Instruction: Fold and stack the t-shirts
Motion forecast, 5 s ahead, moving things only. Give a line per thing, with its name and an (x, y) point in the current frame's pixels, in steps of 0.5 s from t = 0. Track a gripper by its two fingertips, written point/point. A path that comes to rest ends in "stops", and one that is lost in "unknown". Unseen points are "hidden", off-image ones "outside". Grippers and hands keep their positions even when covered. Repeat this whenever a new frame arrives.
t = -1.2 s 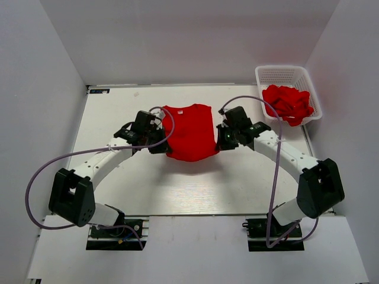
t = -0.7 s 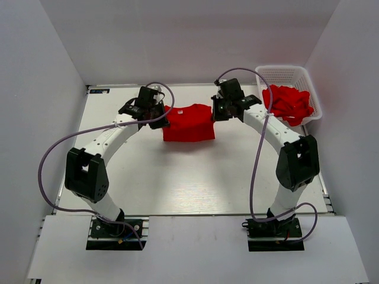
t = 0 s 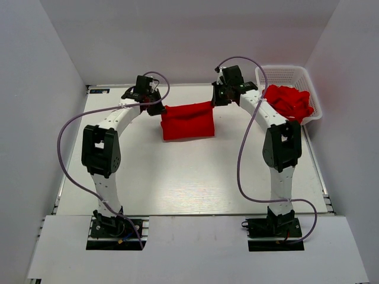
red t-shirt: (188, 121) (188, 119) (187, 118) (187, 118) (187, 118) (187, 118) (181, 115) (160, 108) (133, 101) (118, 100) (113, 100)
robot's left gripper: (165, 112)/(165, 112) (166, 109)/(166, 109) (157, 106)/(171, 100) (155, 111)/(170, 107) (158, 121)/(173, 117) (161, 122)/(172, 121) (167, 120)/(167, 120) (140, 98)/(140, 98) (112, 94)/(112, 94) (97, 89)/(97, 89) (91, 85)/(107, 87)
robot's right gripper: (212, 104)/(212, 104) (210, 100)/(210, 100) (200, 95)/(214, 94) (208, 103)/(222, 101) (215, 112)/(230, 110) (216, 115)/(232, 113) (221, 117)/(238, 115) (228, 122)/(245, 122) (225, 116)/(242, 115) (220, 108)/(237, 108) (220, 102)/(236, 102)

